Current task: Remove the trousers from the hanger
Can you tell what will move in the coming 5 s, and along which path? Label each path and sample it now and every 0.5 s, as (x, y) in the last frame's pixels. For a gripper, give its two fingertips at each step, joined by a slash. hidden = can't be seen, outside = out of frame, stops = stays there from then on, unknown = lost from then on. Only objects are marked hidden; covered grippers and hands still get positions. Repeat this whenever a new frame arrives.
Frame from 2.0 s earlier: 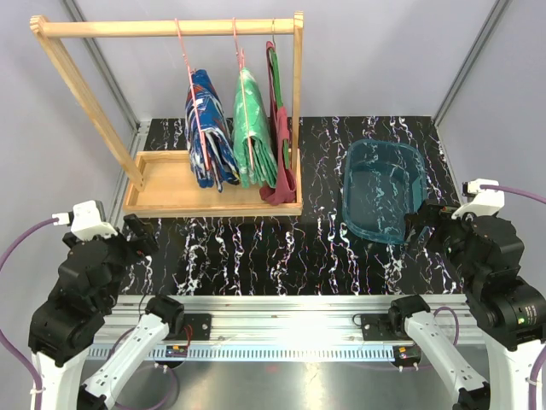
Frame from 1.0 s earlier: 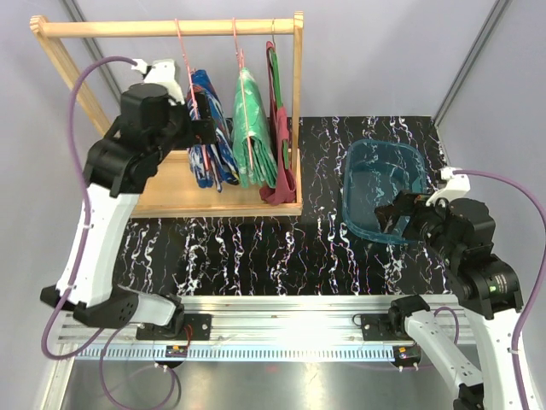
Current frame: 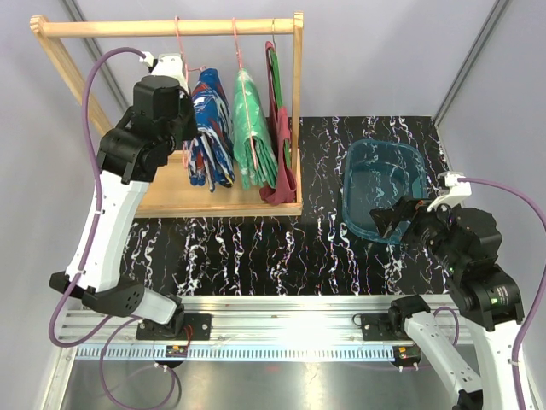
blue patterned trousers: (210, 132) (207, 129) (197, 120) (178, 160) (170, 207) (171, 193) (171, 193) (167, 192) (171, 190) stops
pink wire hanger: (189, 97) (187, 90) (166, 89) (138, 135) (134, 180) (128, 177) (125, 175) (125, 174) (126, 172) (130, 168) (132, 166)
robot's left gripper: (190, 119)/(190, 119) (187, 111)/(188, 111) (178, 94)/(178, 94) (136, 162)/(136, 162) (145, 196)/(145, 196) (142, 191)/(142, 191) (137, 188)/(137, 188) (139, 185)/(139, 185) (139, 184)/(139, 184) (142, 179)/(142, 178) (145, 176)/(145, 176)
robot's right gripper: (372, 210)/(402, 209) (374, 200)/(404, 195) (364, 157)/(394, 147) (283, 145)/(308, 122) (190, 234)/(215, 203) (172, 225)/(200, 198) (161, 213)/(190, 187) (160, 208)/(189, 185) (165, 212)/(191, 189) (176, 207)/(202, 184) (179, 210)/(204, 186)

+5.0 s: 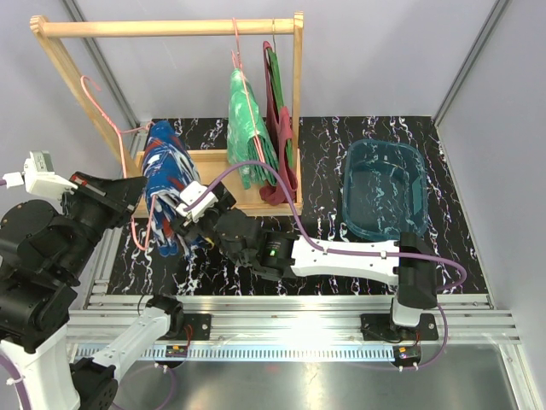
blue patterned trousers: (172, 188) (177, 188) (175, 185) (181, 175) (188, 166) (202, 156) (212, 148) (216, 156) (198, 146) (185, 155) (167, 170)
pink wire hanger: (132, 166) (136, 165) (136, 164) (138, 162) (141, 162) (146, 165) (151, 154) (151, 152) (131, 147) (124, 152) (113, 162)
maroon top on green hanger: (278, 137) (278, 137) (278, 137) (278, 137) (278, 137) (278, 136) (281, 134) (287, 121) (285, 124) (283, 129) (280, 133)
robot's left gripper: (145, 176)/(145, 176) (148, 174)/(148, 174) (149, 174)/(149, 174) (151, 177)/(151, 177) (146, 183)/(146, 183) (149, 186)/(149, 186) (146, 178)/(146, 178) (138, 177)/(138, 177) (123, 173)/(123, 173) (118, 175)/(118, 175) (119, 178)/(119, 178)
robot's right gripper: (179, 210)/(204, 186) (168, 199)/(195, 175) (161, 188)/(185, 165) (164, 178)/(178, 163) (173, 164)/(175, 161) (186, 154)/(188, 151) (204, 145)/(207, 142) (206, 157)/(209, 154) (199, 156)/(205, 148) (180, 156)/(195, 140) (168, 173)/(187, 151)

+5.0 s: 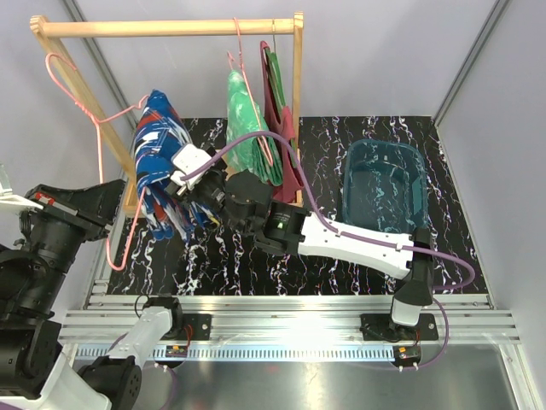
blue patterned trousers: (168, 169) (158, 184) (149, 178) (157, 171) (176, 170) (186, 166) (192, 148) (326, 131) (401, 139) (419, 178) (417, 196)
pink wire hanger: (113, 161) (107, 167) (100, 165) (112, 161) (129, 167) (139, 186) (143, 205) (141, 205) (144, 203) (150, 203) (156, 203)
robot's left gripper: (119, 178)/(119, 178) (118, 178)/(118, 178) (116, 177)/(116, 177) (127, 177)/(127, 177) (140, 178)/(140, 178) (147, 206)/(148, 206) (149, 221)/(149, 221) (143, 231)/(143, 231) (147, 221)/(147, 221) (151, 220)/(151, 220) (157, 221)/(157, 221)
robot's right gripper: (168, 172)/(188, 150) (168, 190)/(189, 166) (159, 189)/(184, 164) (147, 170)/(174, 143) (165, 161)/(175, 149) (171, 142)/(182, 130) (184, 94)/(200, 81) (372, 12)/(399, 4) (422, 70)/(445, 69) (423, 132)/(439, 133) (431, 158)/(444, 159)

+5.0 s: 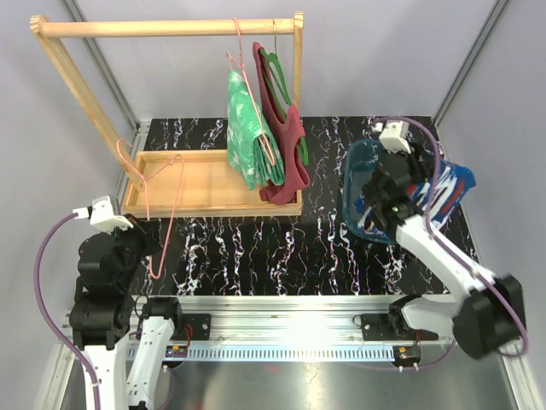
blue patterned trousers: (415, 196) (397, 191) (393, 188) (390, 188) stops
pink wire hanger: (157, 202) (164, 201) (164, 201) (154, 188) (147, 165) (154, 144) (137, 105) (145, 86) (146, 89) (154, 90) (154, 86)
robot's left gripper: (157, 221)/(158, 221) (164, 222)/(164, 222) (164, 222)/(164, 222) (155, 213)/(155, 213) (141, 188)/(141, 188) (152, 172)/(152, 172) (136, 132)/(136, 132) (144, 106)/(144, 106) (127, 115)/(162, 110) (149, 116)/(185, 111) (228, 114)/(264, 111)
robot's right gripper: (427, 158)/(440, 158) (391, 154)/(400, 150) (372, 161)/(380, 155) (367, 138)/(397, 136) (374, 174)/(398, 182) (383, 145)/(410, 155) (367, 167)/(393, 172) (358, 188)/(378, 186) (363, 195)/(384, 190) (368, 198)/(391, 194) (364, 208)/(385, 203)

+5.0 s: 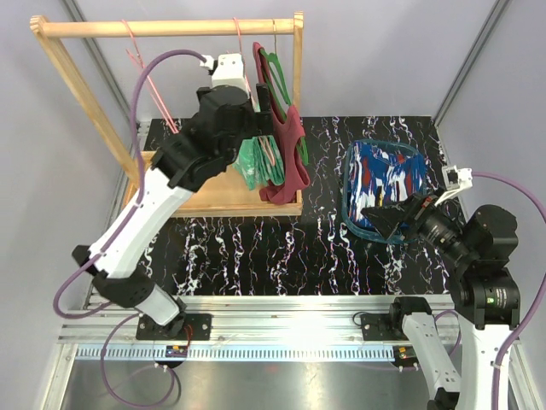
green patterned trousers: (253, 134) (249, 131) (238, 129) (234, 145) (223, 142) (208, 172) (215, 181) (206, 179) (207, 176) stops
pink wire hanger: (251, 96) (242, 95) (227, 91) (216, 86) (199, 90) (182, 130) (185, 142) (180, 139) stops
robot's left gripper: (229, 113)/(264, 111) (227, 101)/(238, 100) (229, 101)/(229, 101) (217, 85)/(217, 85) (196, 91)/(196, 91) (181, 134)/(181, 134) (194, 143)/(194, 143) (190, 137)/(190, 137) stops
robot's right gripper: (364, 209)/(385, 204) (361, 215)/(381, 208) (360, 214)/(379, 206) (361, 207)/(380, 196) (353, 157)/(378, 141) (287, 177)/(314, 149) (224, 198)/(255, 175) (211, 190)/(242, 170) (199, 189)/(230, 169) (195, 183)/(225, 164) (192, 179)/(219, 160)

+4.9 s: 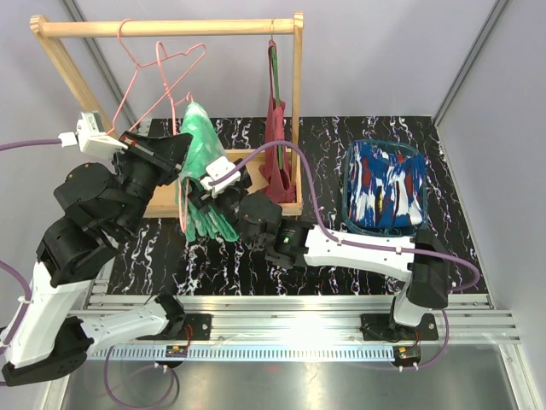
green patterned trousers: (206, 174) (209, 171) (212, 177) (211, 180) (210, 176) (228, 126) (361, 100) (413, 163) (422, 193) (405, 183) (397, 179)
pink wire hanger: (177, 137) (180, 138) (189, 145) (188, 149) (176, 174) (184, 203) (188, 205) (189, 205) (193, 209) (199, 208) (192, 206)
robot's left gripper: (188, 134)/(188, 134) (190, 140)/(190, 140) (200, 146)/(200, 146) (198, 150)/(198, 150) (184, 177)/(184, 177) (189, 207)/(189, 207) (190, 213)/(190, 213) (191, 211)/(191, 211) (192, 215)/(192, 215) (199, 216)/(199, 216) (190, 215)/(190, 215)
robot's right gripper: (193, 181)/(220, 162) (192, 168)/(217, 148) (193, 167)/(211, 151) (198, 163)/(201, 160) (201, 150)/(204, 147) (222, 75)/(227, 73) (393, 9)/(399, 9) (429, 120)/(433, 120) (436, 160)/(440, 161) (404, 150)/(406, 149) (381, 144)/(383, 143)

